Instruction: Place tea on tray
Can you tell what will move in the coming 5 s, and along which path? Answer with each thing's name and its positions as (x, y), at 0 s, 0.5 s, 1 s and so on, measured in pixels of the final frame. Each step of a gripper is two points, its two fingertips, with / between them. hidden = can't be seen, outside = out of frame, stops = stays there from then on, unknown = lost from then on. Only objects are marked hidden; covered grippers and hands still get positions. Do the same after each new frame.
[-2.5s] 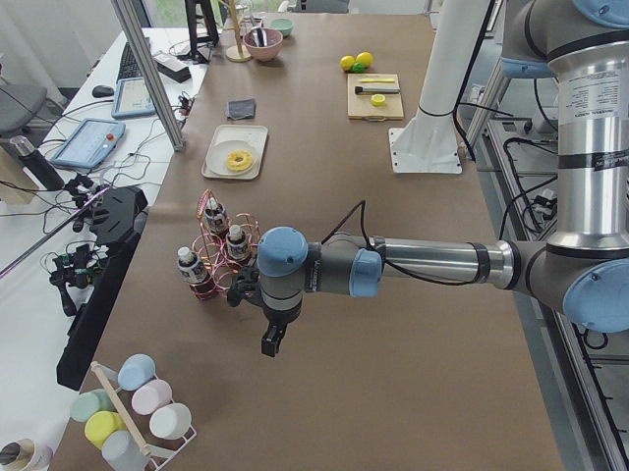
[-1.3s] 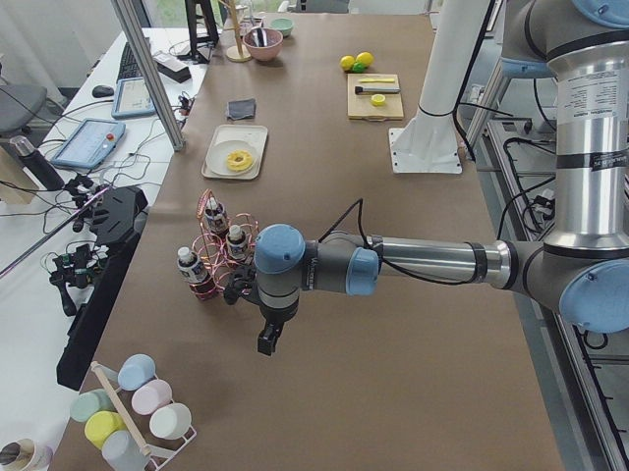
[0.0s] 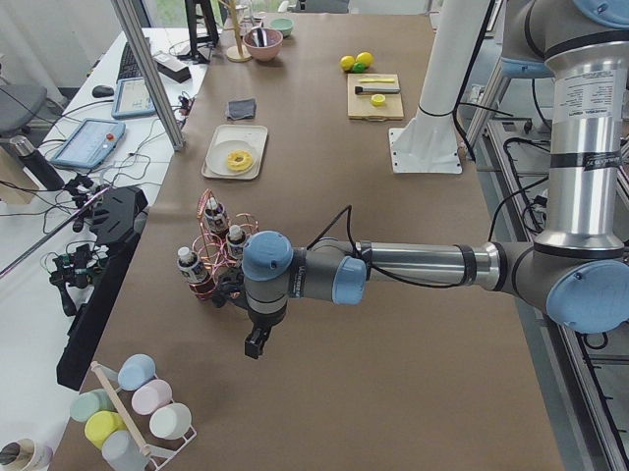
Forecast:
robot's left gripper: (258, 350)/(275, 317) (256, 338)/(274, 305) (261, 289)/(274, 258) (268, 247)/(276, 220) (250, 238)/(258, 212) (239, 241)/(248, 216) (236, 242)/(245, 218) (234, 242)/(244, 218) (228, 240)/(238, 216) (229, 243)/(239, 221) (231, 244)/(240, 225)

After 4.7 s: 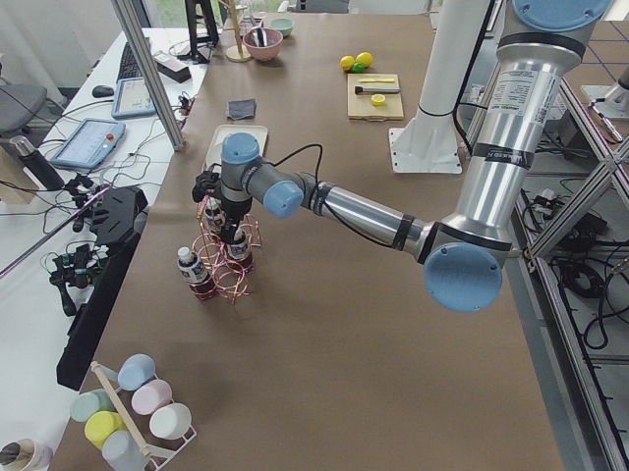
dark tea bottle with white cap: (239, 249) (236, 246) (233, 242) (232, 238) (250, 220) (269, 203) (289, 176) (311, 148) (322, 134) (321, 130) (321, 126)
robot's left gripper: (229, 244)/(239, 222) (232, 241)/(238, 228) (229, 235)/(233, 226) (223, 214)/(227, 205) (224, 190)/(227, 180) (260, 185)/(263, 175) (286, 160)/(288, 152) (308, 126)/(308, 119) (324, 111)/(323, 105) (327, 109)/(327, 104) (321, 109)/(321, 104)

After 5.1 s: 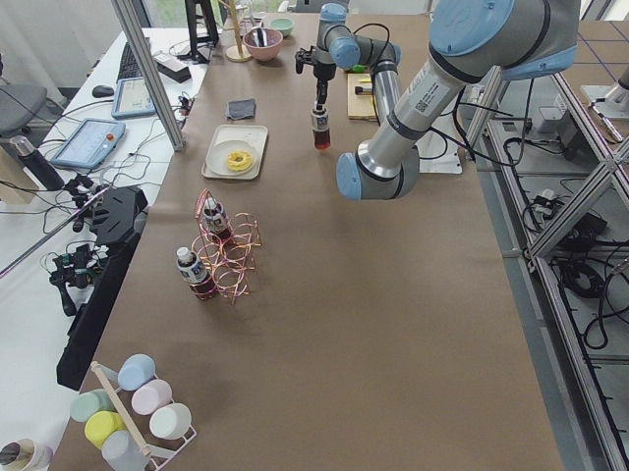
robot's left gripper: (319, 110)/(319, 104) (315, 112)/(315, 107) (314, 114)/(313, 109) (313, 117)/(313, 111) (309, 117)/(312, 102) (294, 132)/(301, 117) (291, 166)/(298, 150) (280, 180)/(286, 163) (270, 210)/(275, 191) (263, 248)/(272, 224) (258, 282)/(274, 255)
robot's right gripper: (302, 0)/outside (302, 0)/outside (302, 0)/outside (302, 0)/outside (301, 1)/outside outside (288, 2)/outside (284, 12)/(284, 6) (281, 31)/(283, 24) (288, 50)/(291, 42) (304, 68)/(307, 59)

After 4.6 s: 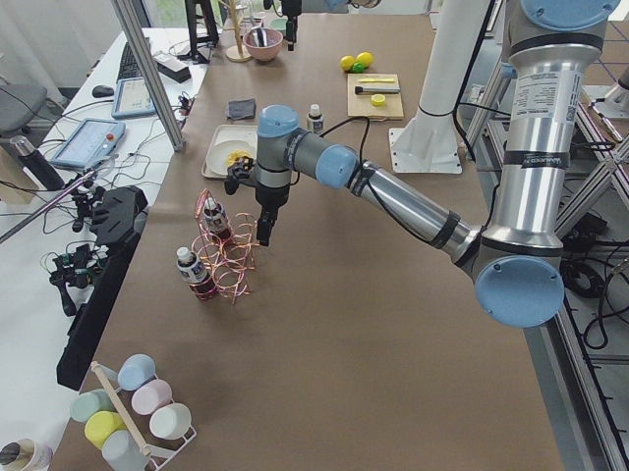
dark tea bottle with white cap: (316, 132) (316, 132) (316, 132) (316, 132) (316, 132) (314, 131) (313, 130) (311, 129) (283, 111) (258, 97) (244, 103)
robot's left gripper: (263, 253)/(273, 227) (257, 285)/(274, 258) (263, 306)/(277, 276) (265, 311)/(279, 279) (265, 313)/(278, 281) (263, 313)/(276, 281) (261, 311)/(275, 280) (260, 311)/(274, 279) (260, 310)/(274, 279) (257, 308)/(271, 277) (242, 307)/(258, 276)
robot's right gripper: (290, 51)/(292, 43) (306, 71)/(309, 62) (319, 87)/(320, 76) (316, 97)/(318, 85) (310, 107)/(312, 93) (310, 111)/(311, 98) (310, 111)/(310, 102) (307, 107)/(307, 102) (286, 86)/(287, 81) (249, 74)/(250, 69) (231, 80)/(232, 75)

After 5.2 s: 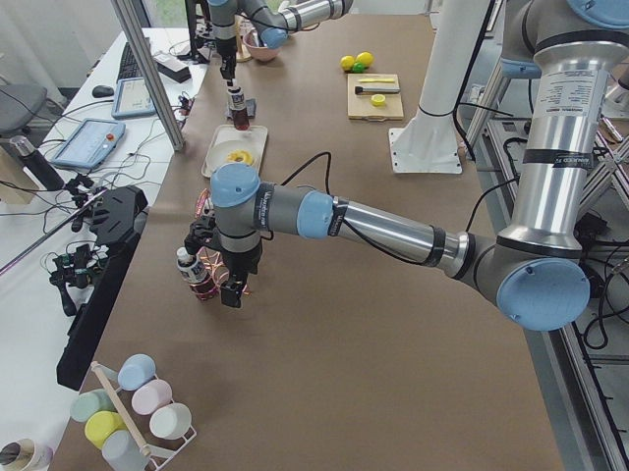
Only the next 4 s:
robot's right gripper: (228, 83)/(229, 78) (229, 91)/(230, 86) (229, 93)/(231, 88) (227, 88)/(232, 74) (258, 57)/(262, 44) (286, 28)/(284, 14) outside outside outside

